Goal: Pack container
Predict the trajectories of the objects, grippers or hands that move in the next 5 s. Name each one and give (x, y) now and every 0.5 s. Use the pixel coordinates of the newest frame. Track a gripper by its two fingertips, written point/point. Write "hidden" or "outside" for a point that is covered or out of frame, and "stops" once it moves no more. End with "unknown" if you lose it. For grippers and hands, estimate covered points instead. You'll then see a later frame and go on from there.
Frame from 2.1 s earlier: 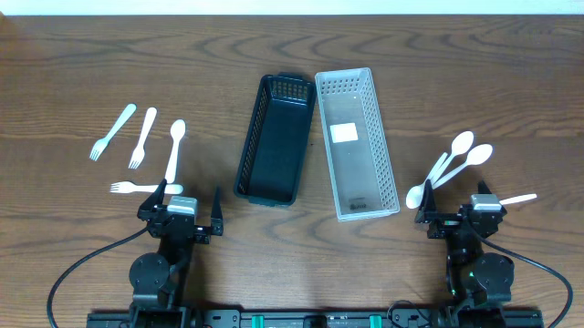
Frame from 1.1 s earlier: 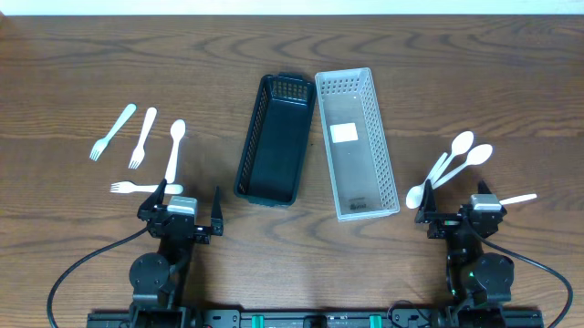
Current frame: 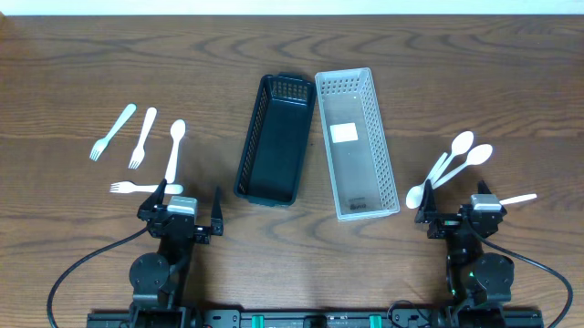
white plastic spoon: (464, 166) (464, 166) (464, 166) (464, 166) (464, 166) (464, 166) (464, 166) (464, 166) (461, 162) (428, 138) (395, 114)
white plastic spoon: (452, 159) (452, 159) (452, 159) (452, 159) (452, 159) (452, 159) (446, 149) (425, 109) stops
white plastic spoon: (425, 182) (425, 182) (425, 182) (425, 182) (425, 182) (425, 182) (422, 181) (411, 178) stops
robot's left gripper: (165, 184)/(216, 194) (164, 184)/(216, 194) (158, 184)/(209, 188) (158, 170)/(210, 165) (163, 171)/(212, 167) (162, 172)/(212, 168) (162, 172)/(212, 168) (162, 172)/(211, 168) stops
robot's right gripper: (429, 182)/(479, 182) (426, 182)/(475, 182) (430, 175)/(479, 174) (431, 148)/(484, 150) (457, 131)/(499, 158) (459, 151)/(489, 181) (458, 149)/(488, 178) (457, 153)/(483, 177) (469, 166)/(470, 166) (471, 139)/(471, 139) (401, 86)/(402, 86)

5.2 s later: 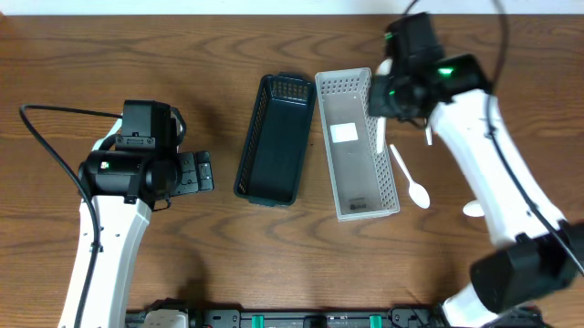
white plastic spoon: (382, 105) (350, 145) (344, 158) (342, 158) (341, 158) (336, 158) stops
robot's left gripper: (157, 173)/(207, 169) (157, 173)/(206, 169) (156, 166)/(207, 166) (190, 139)/(193, 139) (222, 163)/(222, 163) (251, 179)/(252, 179) (244, 181)/(245, 181) (173, 150)/(220, 155) (162, 151)/(213, 155) stops
robot's right gripper: (379, 104)/(379, 104) (349, 150)/(352, 150) (349, 127)/(363, 125) (464, 103)/(464, 103) (412, 170)/(412, 170) (382, 170)/(382, 170) (393, 162)/(395, 162) (436, 74)/(475, 80) (422, 83)/(458, 87) (410, 115)/(445, 119) (417, 112)/(447, 115)

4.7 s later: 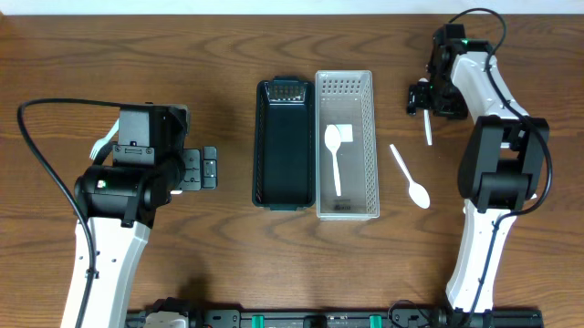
white plastic spoon: (425, 109) (425, 109) (428, 111) (430, 94) (360, 98) (349, 162) (354, 165) stops
robot's right gripper: (414, 115)/(448, 118) (419, 111)/(441, 114) (430, 115)/(431, 115) (430, 93)/(431, 93) (359, 102)/(360, 102) (343, 153)/(354, 153) (354, 111)/(373, 109) (433, 148)/(484, 144) (399, 188)/(447, 182) (395, 191)/(434, 181) (392, 190)/(427, 178)

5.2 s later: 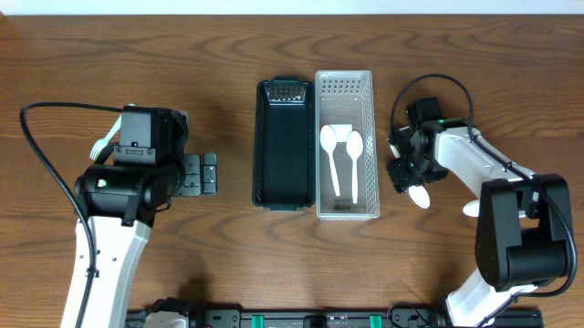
white plastic spoon: (411, 178) (409, 179) (412, 151) (386, 152) (359, 152) (343, 152) stops
robot's right gripper: (396, 186)/(421, 178) (407, 182)/(411, 180) (414, 152)/(415, 152) (362, 99)/(363, 100) (340, 142)/(341, 142) (337, 131)/(357, 132) (498, 97)/(529, 144) (508, 154)/(523, 196) (491, 175)/(507, 213) (485, 176)/(503, 212) (488, 190)/(497, 206)

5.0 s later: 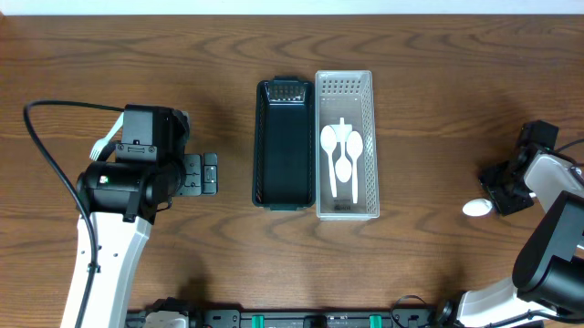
white plastic spoon: (498, 204) (480, 173) (463, 141) (424, 142) (380, 151) (336, 159) stops
robot's left gripper: (163, 162)/(214, 166) (163, 162)/(214, 166) (163, 162)/(214, 166) (163, 162)/(214, 166) (163, 162)/(214, 166) (161, 176)/(212, 179) (130, 106)/(183, 106) (159, 111)/(201, 113) (167, 133)/(205, 135) (162, 127)/(199, 128) (173, 127)/(189, 128)
robot's right gripper: (488, 190)/(497, 206) (491, 198)/(492, 199) (467, 159)/(467, 160) (364, 115)/(364, 116) (340, 157)/(342, 157) (328, 117)/(355, 114) (436, 64)/(483, 75) (468, 72)/(515, 87) (468, 72)/(515, 87) stops

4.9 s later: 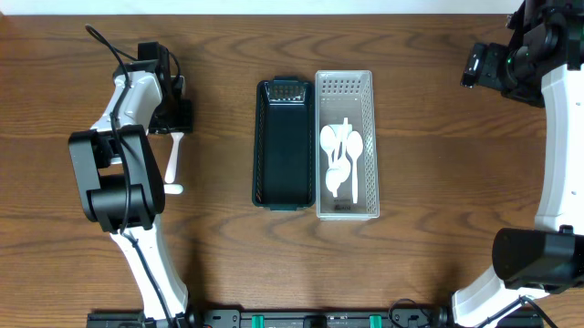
white plastic spoon: (174, 150) (179, 142) (203, 131) (272, 137) (281, 161) stops
robot's left gripper: (172, 126)/(190, 127) (175, 129)/(186, 130) (204, 85)/(218, 87) (298, 115)/(311, 119) (286, 130)/(306, 136) (265, 95)/(295, 107) (70, 73)/(124, 75) (55, 120)/(97, 124) (76, 126)/(112, 135) (79, 126)/(112, 140) (82, 136)/(108, 146)
robot's right gripper: (467, 77)/(515, 91) (467, 78)/(515, 92) (467, 78)/(515, 92) (466, 85)/(515, 99) (465, 93)/(515, 107) (465, 94)/(515, 108) (465, 94)/(515, 108) (464, 92)/(516, 107) (464, 91)/(516, 107) (464, 91)/(515, 111) (465, 89)/(515, 112)

